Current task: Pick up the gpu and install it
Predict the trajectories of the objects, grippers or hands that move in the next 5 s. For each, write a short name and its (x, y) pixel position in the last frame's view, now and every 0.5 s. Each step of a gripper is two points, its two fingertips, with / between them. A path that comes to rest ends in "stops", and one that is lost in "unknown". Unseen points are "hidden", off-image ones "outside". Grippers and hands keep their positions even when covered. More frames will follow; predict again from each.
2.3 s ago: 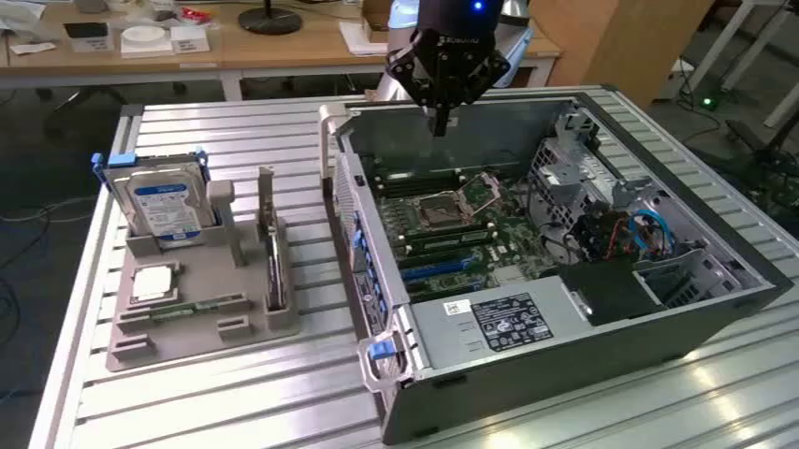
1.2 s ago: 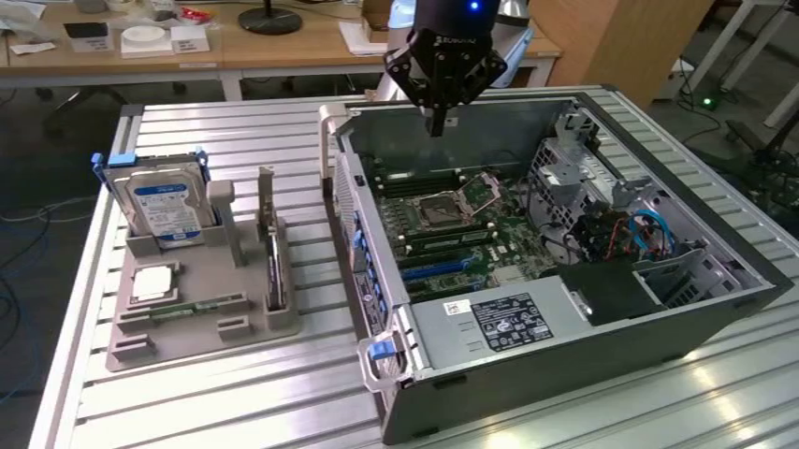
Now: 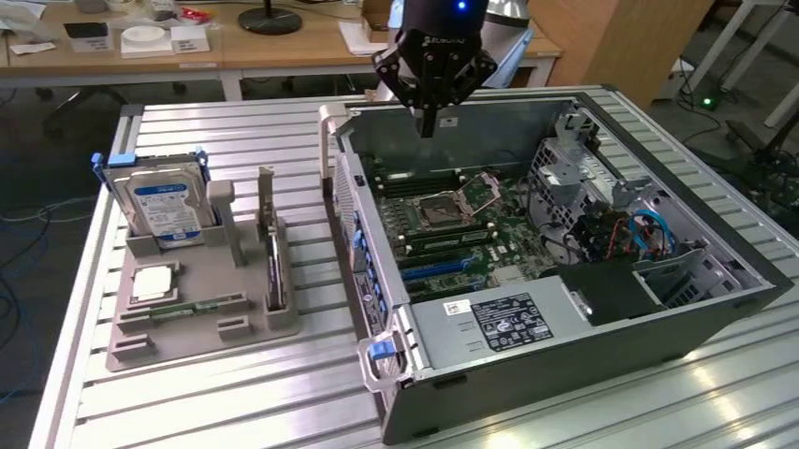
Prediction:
gripper: (423, 134)/(423, 134) (419, 134)/(419, 134) (414, 134)/(414, 134) (411, 135)/(410, 135) (406, 135)/(406, 135) (401, 135)/(401, 135) (397, 136)/(397, 136) (393, 136)/(393, 136) (389, 137)/(389, 137) (384, 137)/(384, 137) (379, 138)/(379, 138)

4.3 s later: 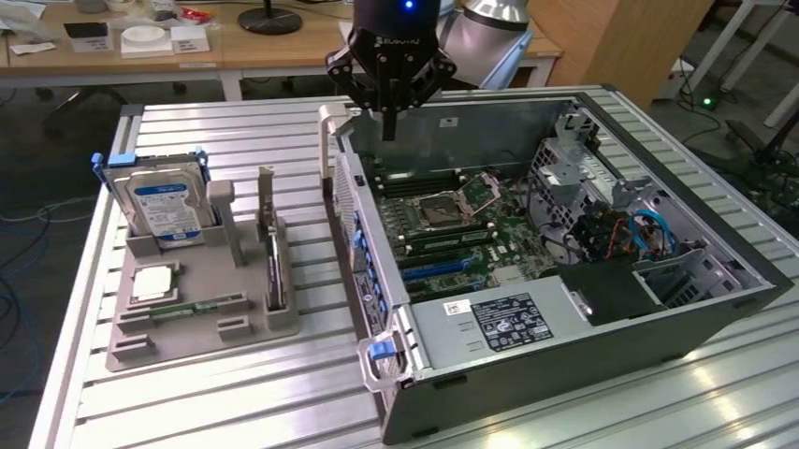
gripper: (386, 137)/(386, 137) (381, 137)/(381, 137) (377, 138)/(376, 138) (373, 138)/(372, 138) (368, 139)/(368, 139) (364, 139)/(364, 139) (359, 140)/(358, 140) (351, 140)/(351, 140) (342, 141)/(342, 141) (333, 142)/(333, 142) (326, 143)/(325, 143)

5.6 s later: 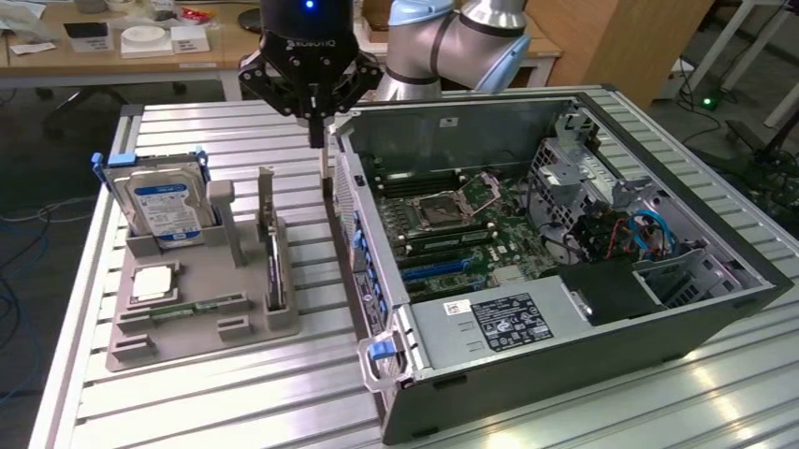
gripper: (318, 144)/(317, 144) (309, 145)/(309, 145) (302, 146)/(301, 146) (295, 147)/(295, 147) (288, 148)/(287, 148) (279, 149)/(279, 149) (272, 150)/(272, 150) (263, 151)/(262, 151) (256, 152)/(255, 152) (249, 153)/(249, 153) (249, 153)/(248, 153)

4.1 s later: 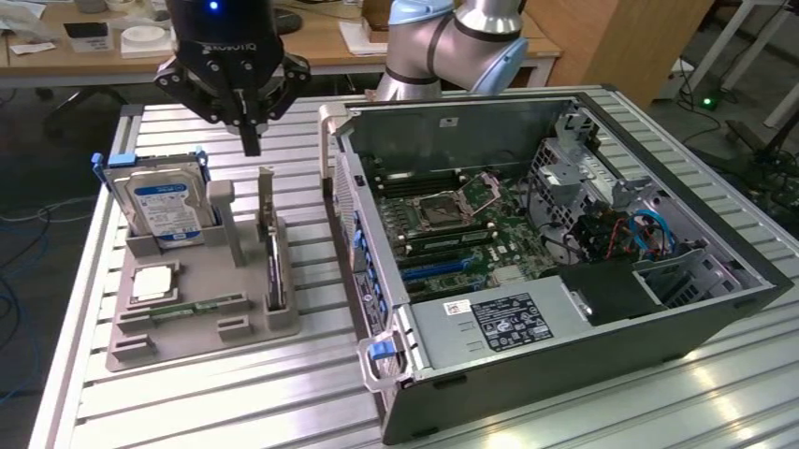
gripper: (254, 152)/(254, 152) (249, 153)/(248, 153) (249, 153)/(248, 153) (249, 153)/(248, 153) (249, 153)/(248, 153) (256, 152)/(237, 153) (265, 151)/(227, 153) (274, 148)/(217, 151) (279, 146)/(211, 150) (279, 152)/(212, 157) (280, 159)/(213, 166)

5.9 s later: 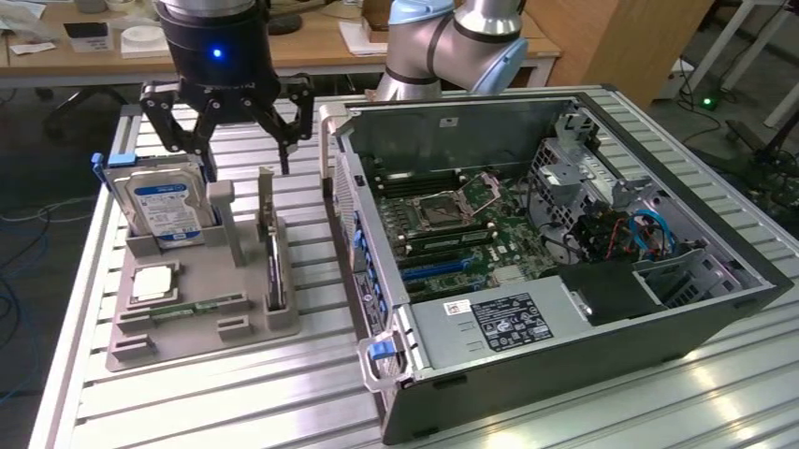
gripper: (282, 170)/(216, 177) (282, 176)/(218, 182) (283, 180)/(220, 186) (284, 185)/(221, 191) (285, 189)/(222, 196) (285, 194)/(224, 200) (286, 197)/(225, 204) (286, 201)/(226, 208) (287, 205)/(227, 212) (287, 208)/(228, 216) (287, 212)/(229, 219)

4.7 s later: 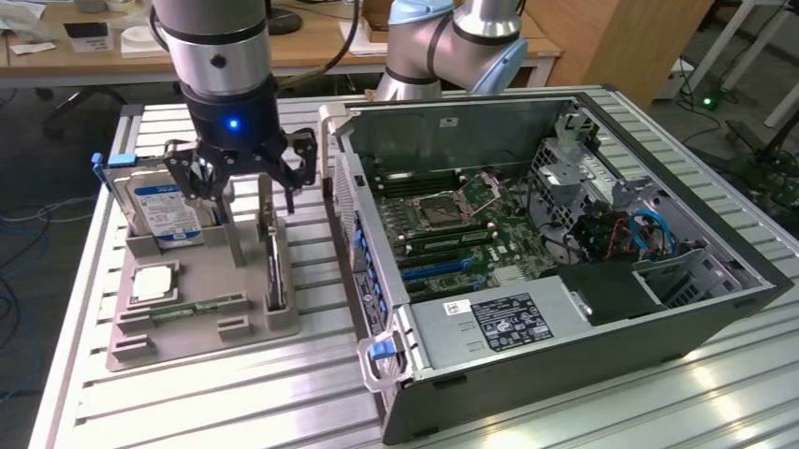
gripper: (287, 210)/(228, 217) (288, 213)/(229, 221) (288, 218)/(230, 225) (289, 222)/(231, 230) (290, 226)/(233, 233) (291, 229)/(234, 237) (291, 233)/(235, 240) (292, 236)/(236, 244) (292, 240)/(237, 248) (293, 244)/(238, 252) (294, 249)/(239, 256)

